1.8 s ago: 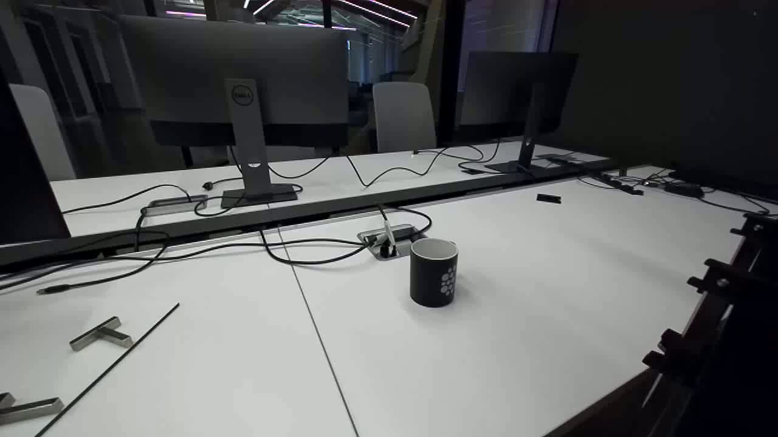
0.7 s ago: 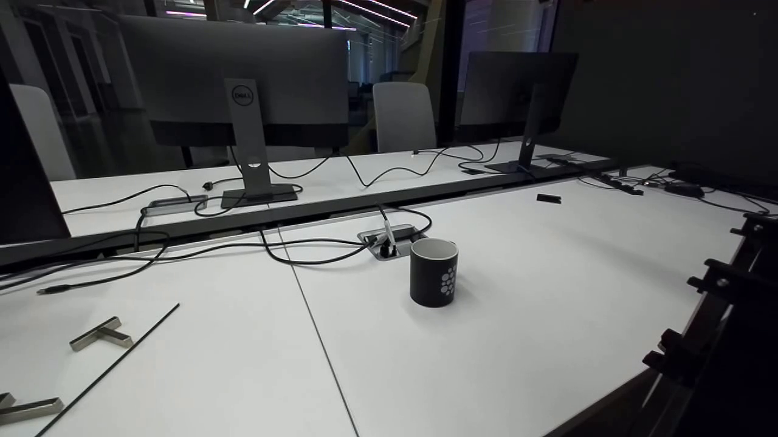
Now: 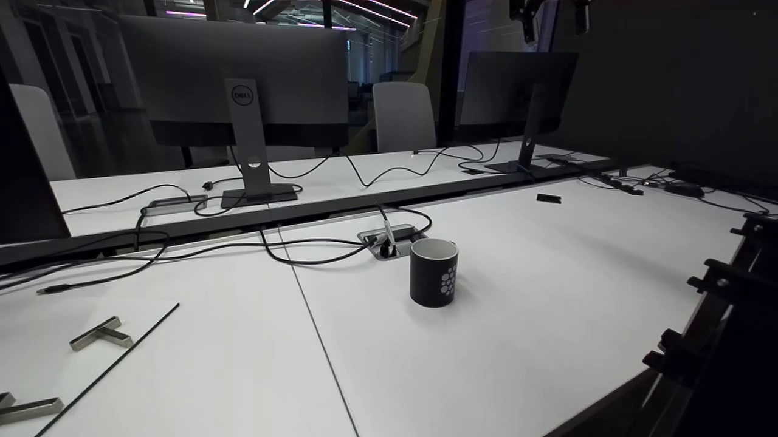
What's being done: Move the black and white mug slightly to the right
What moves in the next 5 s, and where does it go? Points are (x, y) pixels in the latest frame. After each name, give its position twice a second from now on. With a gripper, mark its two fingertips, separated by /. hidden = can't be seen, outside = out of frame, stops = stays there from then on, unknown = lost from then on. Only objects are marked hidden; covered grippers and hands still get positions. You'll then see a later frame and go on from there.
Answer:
gripper: (582, 34)/(536, 46) (578, 42)/(529, 56) (547, 75)/(494, 90) (543, 119)/(491, 135) (541, 118)/(490, 134) (516, 162)/(467, 170) (501, 202)/(453, 207) (500, 206)/(452, 210) (485, 218)/(440, 217) (481, 241)/(437, 236) (482, 248)/(441, 241)

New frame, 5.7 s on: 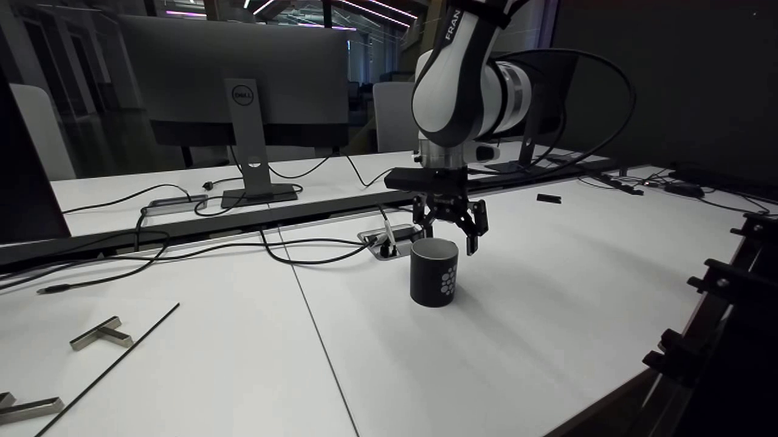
black and white mug: (433, 272) (431, 271) (428, 270) (429, 269) (430, 267) (439, 264) (451, 259) (466, 254) (487, 252) (499, 250) (501, 249)
gripper: (470, 254)/(431, 245) (457, 260)/(428, 252) (446, 262)/(439, 260) (444, 263)/(441, 262) (447, 263)/(444, 262) (458, 261)/(455, 260) (472, 259)/(470, 258) (486, 255)/(483, 254) (510, 250)/(507, 248) (522, 251)/(519, 250) (523, 254)/(521, 253)

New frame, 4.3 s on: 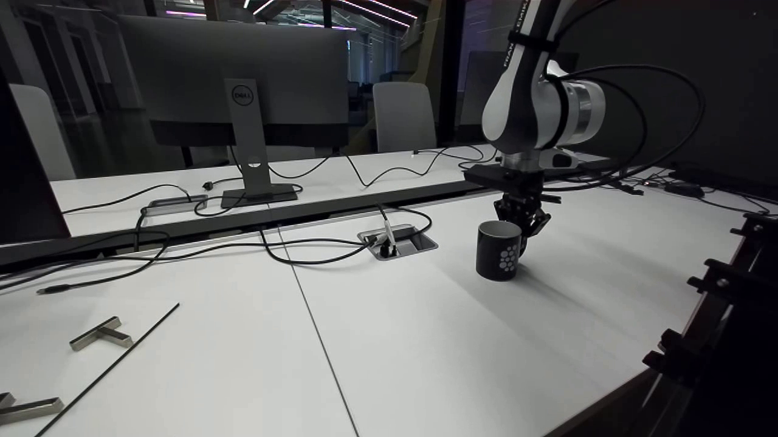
black and white mug: (498, 250) (500, 250) (502, 249) (509, 250) (526, 254) (542, 257) (549, 259) stops
gripper: (518, 249)/(516, 248) (523, 253)/(520, 252) (525, 255)/(523, 254) (533, 258)/(531, 257) (551, 262)/(550, 260) (572, 267)/(571, 265) (583, 271)/(582, 269) (585, 274)/(580, 267) (590, 276)/(577, 258) (587, 269)/(571, 249) (594, 255)/(572, 235)

